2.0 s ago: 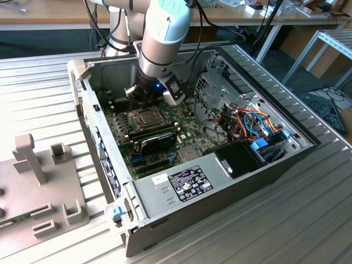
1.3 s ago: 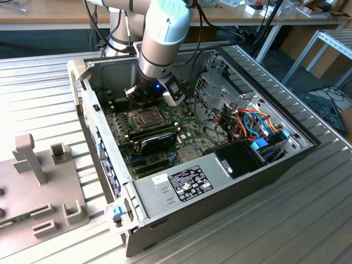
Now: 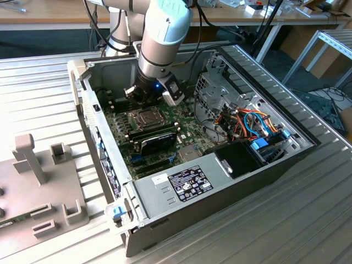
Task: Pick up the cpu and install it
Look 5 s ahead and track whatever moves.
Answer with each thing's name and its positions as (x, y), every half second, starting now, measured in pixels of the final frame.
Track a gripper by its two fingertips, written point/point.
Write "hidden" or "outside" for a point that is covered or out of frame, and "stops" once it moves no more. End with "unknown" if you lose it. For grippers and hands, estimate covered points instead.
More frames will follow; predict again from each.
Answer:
gripper: (142, 106)/(142, 106) (142, 106)/(142, 106) (142, 104)/(142, 104) (143, 102)/(143, 102) (143, 98)/(143, 98) (144, 96)/(143, 96) (144, 97)/(144, 98) (146, 102)/(146, 102) (146, 99)/(146, 99) stops

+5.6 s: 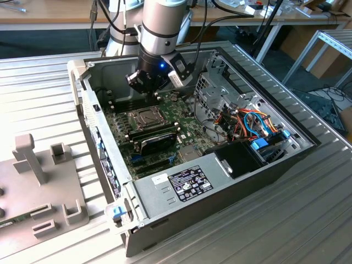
gripper: (147, 99)/(147, 99) (148, 100)/(148, 100) (149, 101)/(148, 101) (149, 103)/(149, 103) (150, 105)/(150, 105) (151, 106)/(151, 106) (152, 108)/(152, 108) (152, 108)/(152, 108) (152, 108)/(152, 108) (153, 108)/(152, 108) (155, 110)/(154, 110)

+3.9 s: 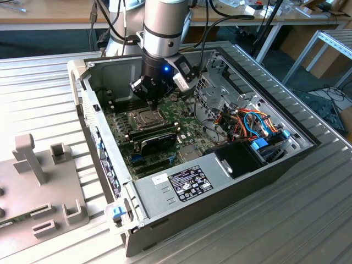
gripper: (152, 108)/(152, 108) (152, 108)/(152, 108) (154, 109)/(154, 109) (157, 114)/(157, 114) (156, 114)/(156, 114) (153, 116)/(153, 116) (150, 116)/(150, 116) (150, 116)/(150, 116) (149, 117)/(149, 117) stops

